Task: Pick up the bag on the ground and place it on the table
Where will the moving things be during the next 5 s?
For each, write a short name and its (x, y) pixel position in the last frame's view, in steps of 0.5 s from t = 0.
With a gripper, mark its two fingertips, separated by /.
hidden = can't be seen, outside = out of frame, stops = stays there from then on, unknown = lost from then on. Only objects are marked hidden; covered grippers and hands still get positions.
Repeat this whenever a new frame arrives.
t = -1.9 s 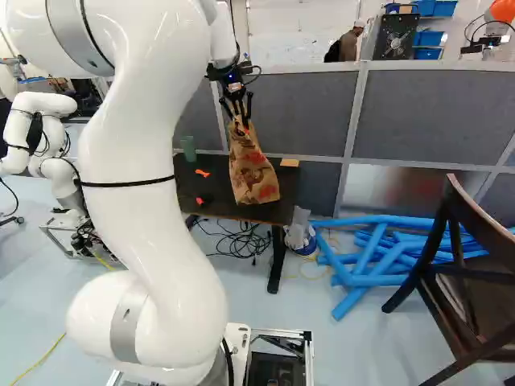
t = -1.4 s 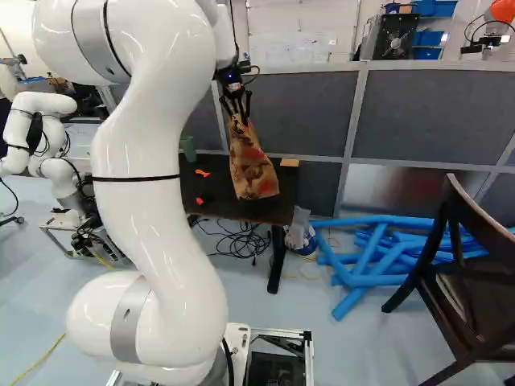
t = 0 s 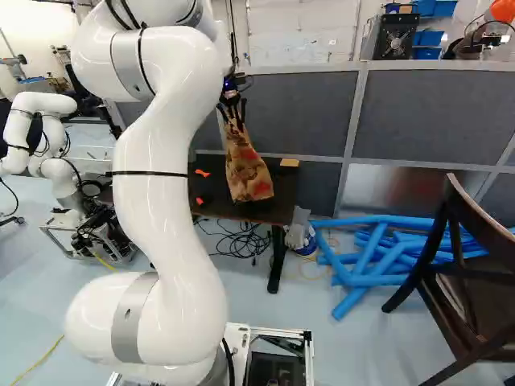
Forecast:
brown paper bag: (246, 165) (248, 170) (248, 176) (249, 178) (249, 179) (249, 179) (249, 179) (249, 179) (249, 179) (249, 177) (252, 170)
black gripper with orange fingertips: (236, 138)/(241, 136) (238, 144)/(243, 142) (239, 150)/(244, 148) (239, 152)/(244, 151) (230, 154)/(249, 148) (219, 155)/(251, 144) (213, 149)/(246, 139) (212, 143)/(246, 133) (211, 137)/(246, 128) stops

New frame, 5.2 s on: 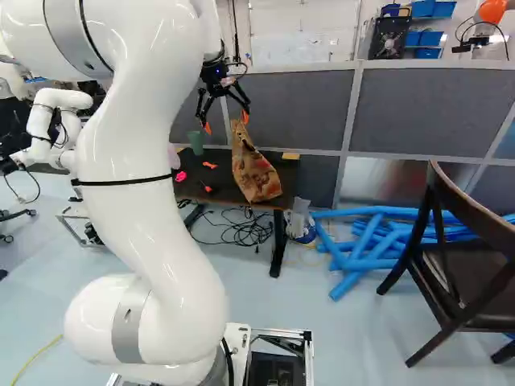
brown paper bag: (254, 166) (257, 158) (261, 151) stops
black gripper with orange fingertips: (210, 135)/(245, 125) (210, 135)/(245, 125) (210, 135)/(245, 125) (210, 135)/(245, 125) (210, 136)/(246, 126) (211, 139)/(247, 129) (214, 143)/(249, 132) (216, 150)/(252, 138) (219, 157)/(254, 144) (222, 166)/(256, 153) (224, 177)/(257, 164)

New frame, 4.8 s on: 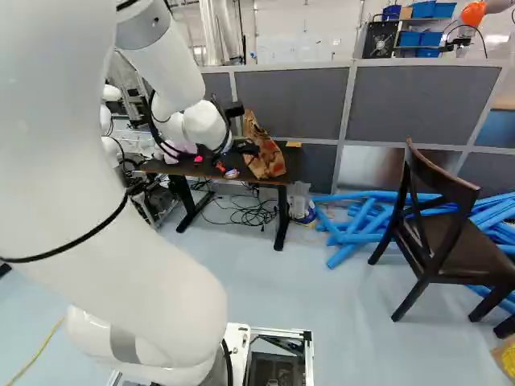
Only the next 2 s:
black gripper with orange fingertips: (224, 172)/(257, 159) (224, 183)/(256, 170) (223, 194)/(255, 181) (221, 203)/(254, 189) (219, 207)/(253, 193)

